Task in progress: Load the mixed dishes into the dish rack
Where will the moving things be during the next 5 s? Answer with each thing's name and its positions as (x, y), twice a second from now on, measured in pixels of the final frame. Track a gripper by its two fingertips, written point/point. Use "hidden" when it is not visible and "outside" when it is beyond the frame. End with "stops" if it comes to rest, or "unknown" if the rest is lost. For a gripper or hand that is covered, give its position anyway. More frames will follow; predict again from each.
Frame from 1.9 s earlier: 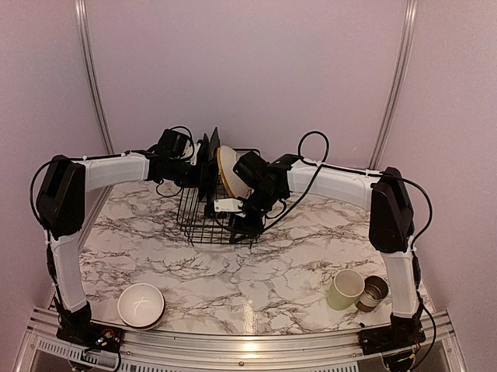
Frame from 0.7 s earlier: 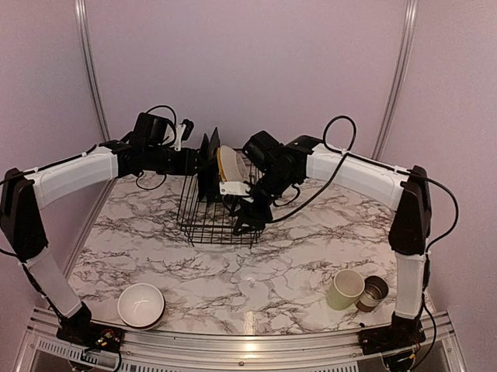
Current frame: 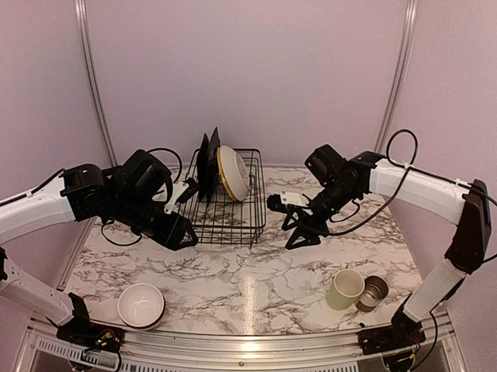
orange bowl with white interior: (141, 305) (141, 305) (141, 305) (141, 305) (149, 285) (161, 270) (173, 270) (183, 285) (187, 289) stops
pale green bowl: (142, 309) (142, 309) (142, 309) (142, 309) (148, 299) (160, 285) (175, 283) (184, 291) stops
robot's left gripper: (184, 236)/(197, 242) (168, 292)/(184, 299) (162, 304)/(179, 310) (160, 307)/(174, 313) (166, 300)/(171, 303) (184, 274)/(187, 276) (191, 278)/(195, 280) (196, 279)/(198, 280) (191, 263)/(205, 271) (158, 263)/(174, 270) (146, 239)/(162, 241)
robot's right gripper: (287, 247)/(284, 229) (282, 249)/(279, 230) (282, 254)/(278, 235) (281, 255)/(277, 237) (281, 257)/(277, 239) (280, 257)/(277, 239) (279, 258)/(276, 240) (279, 258)/(276, 240) (280, 260)/(277, 242) (246, 266)/(236, 245) (203, 307)/(191, 288)

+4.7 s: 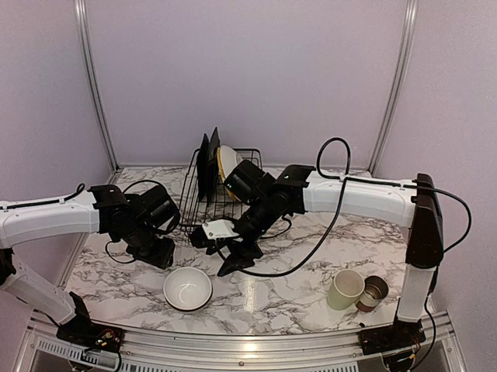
orange bowl with white interior: (188, 288) (188, 288) (191, 289) (193, 291) (199, 261) (249, 269) (247, 267) (246, 266) (245, 266) (244, 266) (255, 257)
robot's left gripper: (157, 258)/(172, 264) (143, 233)/(159, 235) (146, 230)/(161, 233) (147, 230)/(162, 234) (153, 202)/(166, 207) (173, 200)/(185, 208) (195, 217)/(205, 229) (241, 269)/(246, 284) (247, 276)/(251, 288) (249, 282)/(250, 285) (266, 271)/(267, 272)
robot's right gripper: (220, 276)/(209, 255) (204, 313)/(192, 295) (209, 315)/(204, 307) (201, 305)/(200, 303) (207, 273)/(207, 272) (257, 286)/(257, 285) (256, 271)/(250, 253) (315, 220)/(321, 206) (319, 217)/(328, 201) (317, 221)/(326, 204) (316, 223)/(326, 205)

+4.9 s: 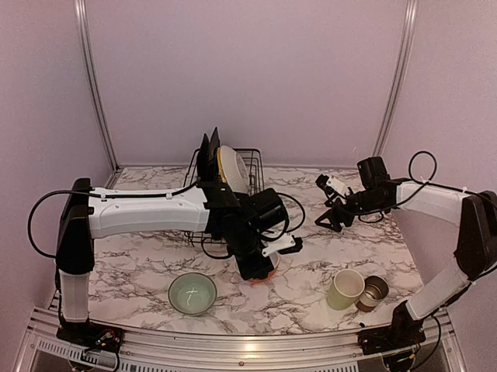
orange bowl with white interior: (257, 263) (240, 205) (237, 195) (240, 202) (243, 209) (242, 209) (230, 211) (214, 215) (209, 217) (206, 218) (204, 218)
robot's left gripper: (263, 275)/(264, 277) (241, 188)/(242, 188) (234, 184)/(235, 183) (239, 195)/(240, 194) (243, 203)/(244, 202) (238, 201)/(239, 200) (224, 203)/(226, 202) (196, 207)/(204, 204) (202, 187)/(211, 187) (220, 212)/(225, 214) (211, 217)/(215, 219)
robot's right gripper: (316, 222)/(326, 205) (316, 224)/(326, 207) (315, 227)/(326, 208) (315, 229)/(325, 209) (315, 229)/(325, 210) (315, 230)/(325, 211) stops

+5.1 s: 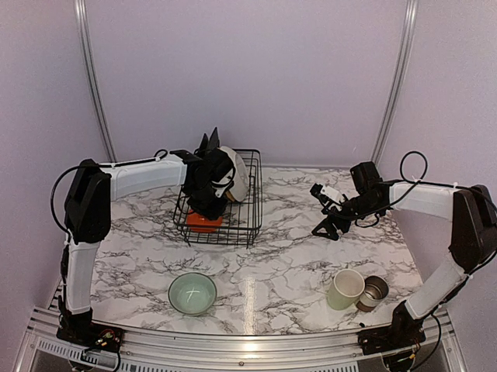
pale green bowl: (193, 294) (193, 294) (193, 294) (193, 294) (193, 294) (193, 294) (193, 294) (194, 294) (231, 258) (237, 211) (236, 200)
robot's left gripper: (211, 216)/(215, 218) (211, 209)/(216, 212) (217, 191)/(229, 198) (209, 268)/(220, 279) (202, 300)/(215, 311) (204, 307)/(212, 315) (204, 310)/(210, 316) (208, 306)/(210, 308) (244, 260)/(246, 262) (243, 210)/(245, 210) (231, 193)/(232, 193)
robot's right gripper: (313, 233)/(322, 213) (313, 233)/(322, 213) (313, 233)/(322, 213) (311, 235)/(321, 213) (312, 234)/(322, 212) (312, 231)/(322, 209) (313, 231)/(322, 209) (313, 229)/(323, 207) (314, 227)/(325, 205) (326, 209)/(342, 191) (307, 184)/(313, 171)

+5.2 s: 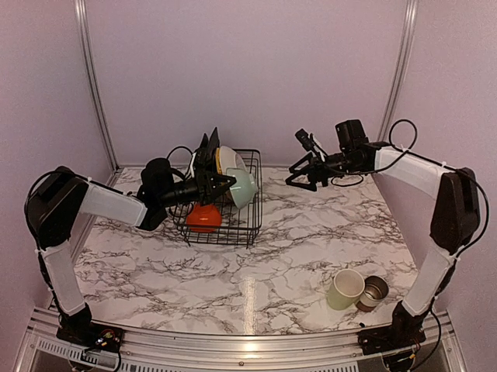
pale green bowl: (242, 187) (244, 185) (244, 186) (241, 192) (235, 203) (229, 214) (232, 217) stops
robot's left gripper: (235, 182)/(235, 181) (235, 178)/(235, 177) (235, 179)/(235, 177) (235, 183)/(235, 181) (222, 197)/(228, 192) (199, 201)/(210, 197) (194, 200)/(206, 197) stops
robot's right gripper: (287, 182)/(291, 171) (260, 182)/(261, 176) (254, 181)/(256, 176) (252, 183)/(254, 180) (244, 194)/(248, 190) (235, 207)/(240, 199) (235, 215)/(240, 206) (234, 214)/(240, 203) (233, 212)/(239, 199) stops

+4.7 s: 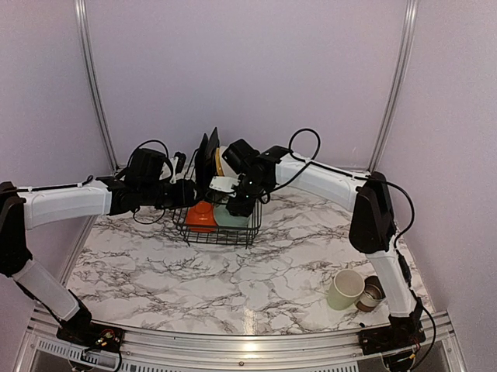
robot's left gripper: (193, 197)/(205, 195) (193, 199)/(206, 197) (194, 201)/(207, 198) (193, 203)/(206, 200) (189, 206)/(203, 205) (189, 205)/(203, 205) (182, 198)/(196, 197) (175, 208)/(189, 206) (175, 213)/(189, 210) (172, 208)/(186, 206) (174, 175)/(189, 175)
robot's right gripper: (233, 214)/(238, 200) (238, 214)/(243, 199) (234, 209)/(240, 190) (237, 210)/(244, 190) (237, 219)/(243, 200) (236, 214)/(243, 194) (218, 214)/(221, 207) (204, 227)/(207, 221) (201, 218)/(204, 212) (202, 195)/(208, 185) (253, 182)/(260, 165)

